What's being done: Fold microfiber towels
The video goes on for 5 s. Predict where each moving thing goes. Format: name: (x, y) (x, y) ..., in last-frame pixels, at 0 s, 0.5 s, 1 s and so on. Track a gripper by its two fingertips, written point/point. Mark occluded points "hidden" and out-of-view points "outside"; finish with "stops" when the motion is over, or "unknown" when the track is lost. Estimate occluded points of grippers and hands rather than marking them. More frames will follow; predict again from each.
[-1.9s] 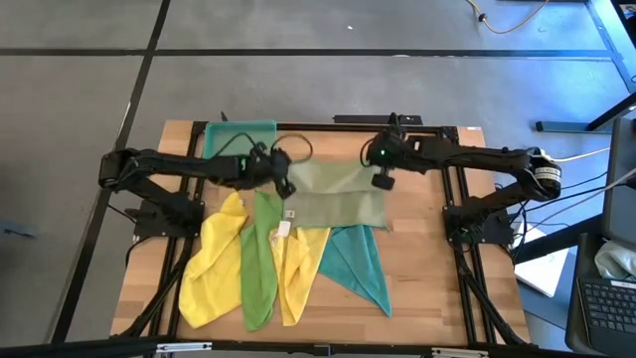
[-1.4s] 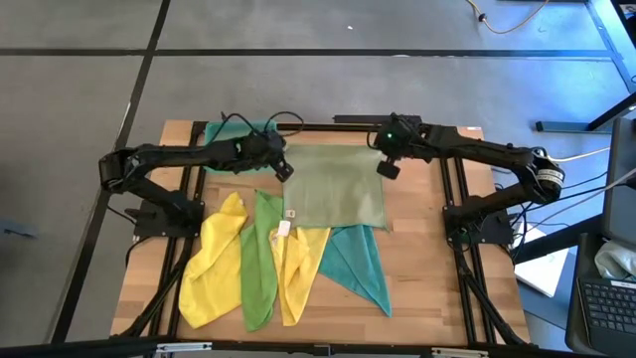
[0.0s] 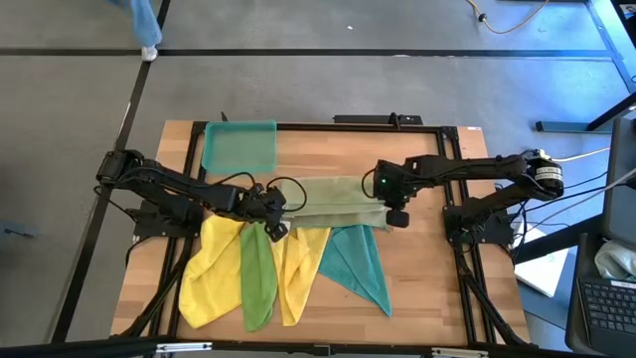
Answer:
robot's left gripper: (284, 212)/(284, 212) (285, 215)/(285, 216) (281, 217)/(282, 221) (268, 195)/(270, 199) (285, 180)/(287, 183) (289, 175)/(290, 180) (291, 175)/(291, 181) (286, 177)/(286, 183) (286, 182)/(286, 188) (288, 181)/(289, 183) (289, 182)/(289, 184)
robot's right gripper: (385, 206)/(385, 206) (384, 210)/(385, 208) (385, 216)/(386, 205) (381, 199)/(386, 190) (381, 184)/(385, 177) (372, 179)/(376, 173) (370, 183)/(374, 177) (367, 185)/(371, 179) (366, 186)/(370, 180) (366, 187)/(370, 181) (368, 195)/(372, 190)

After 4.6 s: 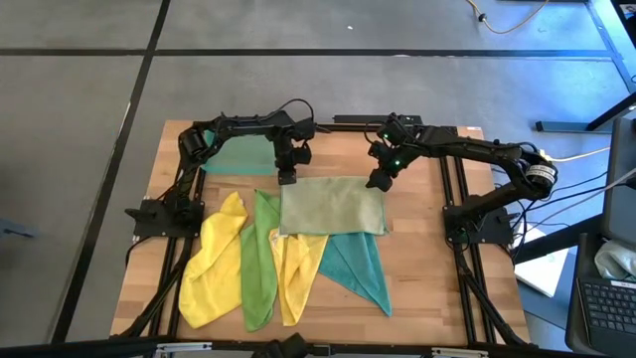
pale sage green towel: (332, 206) (332, 206) (333, 200) (334, 195) stops
teal towel: (355, 259) (355, 259) (357, 252) (359, 245) stops
robot's left gripper: (289, 182)/(289, 183) (288, 182)/(288, 184) (301, 178)/(302, 180) (298, 182)/(298, 184) (301, 170)/(302, 172) (302, 166)/(303, 169) (300, 175)/(301, 178) (299, 155)/(300, 159) stops
robot's right gripper: (366, 187)/(370, 182) (369, 198)/(374, 192) (367, 189)/(373, 184) (352, 154)/(357, 145) (349, 165)/(353, 158) (366, 162)/(371, 155) (363, 152)/(366, 145) (368, 156)/(370, 149) (369, 167)/(370, 160) (370, 166)/(371, 164) (367, 156)/(368, 156)

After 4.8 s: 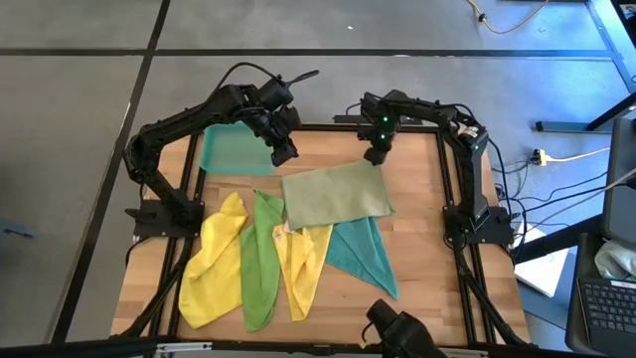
pale sage green towel: (336, 195) (331, 194) (326, 197) (312, 198) (308, 199) stops
robot's left gripper: (296, 152)/(297, 156) (296, 153)/(297, 158) (295, 151)/(297, 155) (287, 156)/(288, 160) (281, 154)/(281, 159) (280, 154)/(280, 159) (279, 154)/(280, 159) (282, 152)/(281, 158) (284, 150)/(283, 156) (280, 168)/(279, 173) (283, 162)/(282, 167)
robot's right gripper: (374, 166)/(374, 165) (353, 162)/(353, 161) (331, 173)/(332, 172) (301, 167)/(302, 166) (290, 179)/(291, 179) (284, 178)/(286, 177) (304, 190)/(310, 181) (316, 191)/(319, 178) (317, 195)/(320, 183) (315, 191)/(316, 189) (319, 200)/(319, 200)

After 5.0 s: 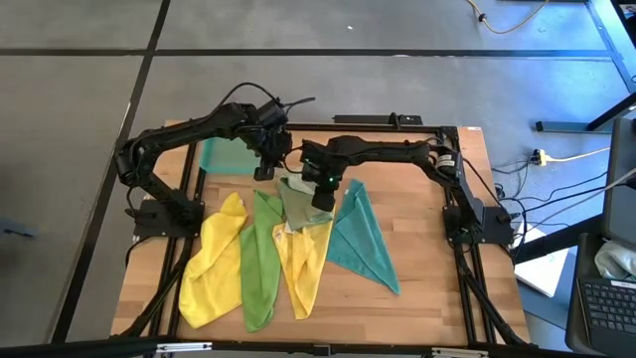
robot's left gripper: (283, 162)/(282, 167) (285, 163)/(284, 168) (301, 171)/(297, 180) (306, 171)/(301, 182) (312, 171)/(307, 183) (302, 161)/(299, 173) (303, 171)/(298, 181) (284, 173)/(281, 184) (295, 163)/(292, 174) (306, 172)/(301, 184) (306, 172)/(302, 185)
robot's right gripper: (319, 200)/(319, 200) (331, 182)/(331, 181) (330, 184)/(330, 184) (329, 177)/(329, 176) (331, 180)/(332, 179) (333, 179)/(333, 179) stops

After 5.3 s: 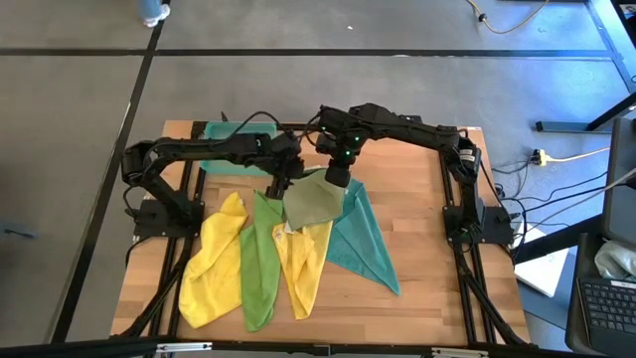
robot's left gripper: (296, 172)/(293, 184) (296, 170)/(293, 182) (295, 168)/(293, 179) (297, 173)/(296, 183) (296, 172)/(295, 177) (293, 166)/(293, 166) (293, 166)/(293, 166) (292, 166)/(291, 167) (286, 168)/(286, 171) (283, 172)/(283, 176) (283, 174)/(282, 179)
robot's right gripper: (332, 175)/(332, 174) (332, 175)/(332, 174) (332, 175)/(332, 174) (332, 175)/(332, 174) (334, 176)/(335, 175) (324, 183)/(325, 183) (310, 200)/(310, 199) (302, 200)/(302, 198) (298, 202)/(298, 197) (311, 211)/(311, 206) (311, 216)/(312, 211)

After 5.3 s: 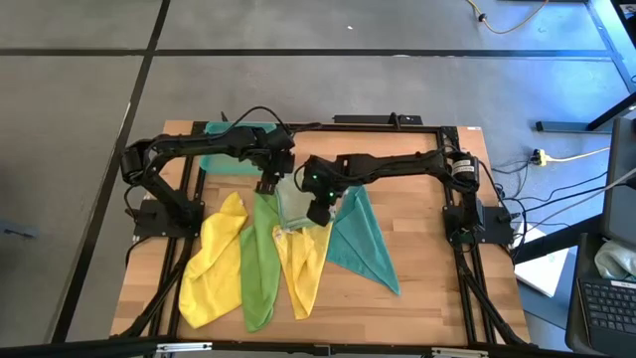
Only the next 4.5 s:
pale sage green towel: (305, 199) (304, 198) (304, 198) (299, 197) (294, 197) (292, 197) (291, 199) (285, 194) (274, 176) (256, 155)
robot's left gripper: (282, 168)/(280, 179) (270, 150)/(272, 162) (255, 139)/(259, 151) (251, 143)/(256, 154) (249, 145)/(253, 157) (245, 148)/(250, 159) (243, 150)/(248, 162) (243, 150)/(248, 161) (245, 144)/(251, 155) (236, 122)/(244, 133)
robot's right gripper: (310, 215)/(312, 210) (321, 191)/(328, 188) (318, 191)/(331, 190) (304, 194)/(315, 193) (309, 186)/(312, 185) (303, 185)/(315, 182) (300, 193)/(307, 191) (289, 183)/(289, 183) (277, 173)/(277, 173) (261, 146)/(261, 146)

